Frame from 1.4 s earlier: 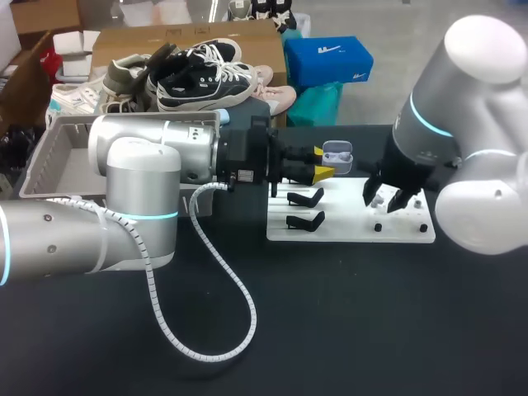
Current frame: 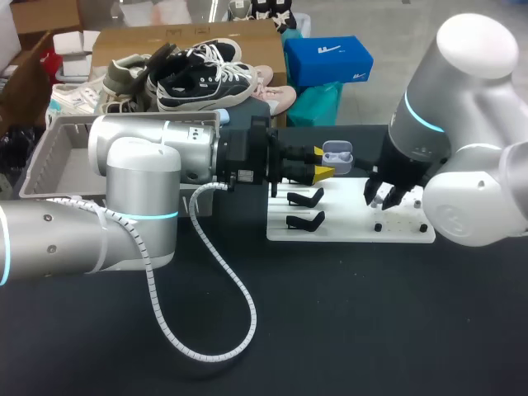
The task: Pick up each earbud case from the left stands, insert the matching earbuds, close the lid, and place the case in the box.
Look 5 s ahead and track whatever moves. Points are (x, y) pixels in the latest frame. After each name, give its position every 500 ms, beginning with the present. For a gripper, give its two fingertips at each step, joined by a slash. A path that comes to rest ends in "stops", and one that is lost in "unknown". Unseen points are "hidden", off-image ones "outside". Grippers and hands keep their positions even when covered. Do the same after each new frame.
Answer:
lavender earbud: (377, 200) (377, 200) (376, 200) (383, 193) (375, 180) (365, 167) (348, 151) (340, 150) (334, 152) (331, 154) (331, 155)
robot's right gripper: (372, 203)/(383, 206) (372, 202)/(380, 205) (372, 202)/(379, 204) (380, 193)/(388, 196) (383, 189)/(391, 190) (373, 162)/(380, 161) (354, 143)/(359, 139) (340, 142)/(344, 138) (335, 148)/(339, 144) (334, 152)/(338, 148) (335, 153)/(338, 149)

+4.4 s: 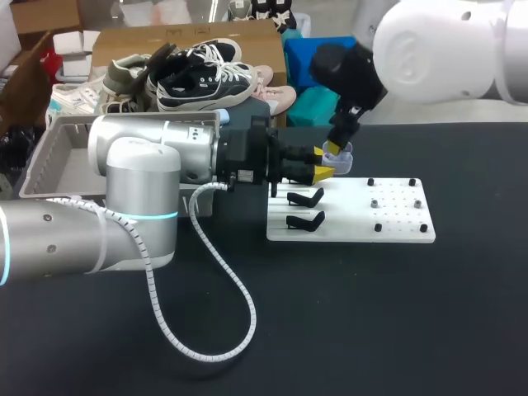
lavender earbud case: (337, 158) (337, 158) (337, 158) (337, 158) (337, 158) (337, 158) (337, 158) (337, 160) (329, 150) (278, 140) (203, 137)
robot's left gripper: (332, 161)/(333, 171) (332, 161)/(333, 171) (333, 161)/(333, 171) (333, 161)/(333, 171) (333, 161)/(333, 171) (333, 161)/(333, 171) (333, 161)/(333, 171) (333, 161)/(333, 172) (331, 158)/(332, 169) (277, 126)/(278, 137) (194, 132)/(197, 143)
robot's right gripper: (334, 151)/(338, 147) (335, 153)/(339, 148) (333, 154)/(337, 150) (331, 155)/(336, 149) (329, 149)/(337, 140) (332, 133)/(341, 126) (334, 135)/(344, 130) (339, 139)/(348, 133) (343, 140)/(352, 135) (359, 141)/(368, 137) (357, 156)/(367, 153)

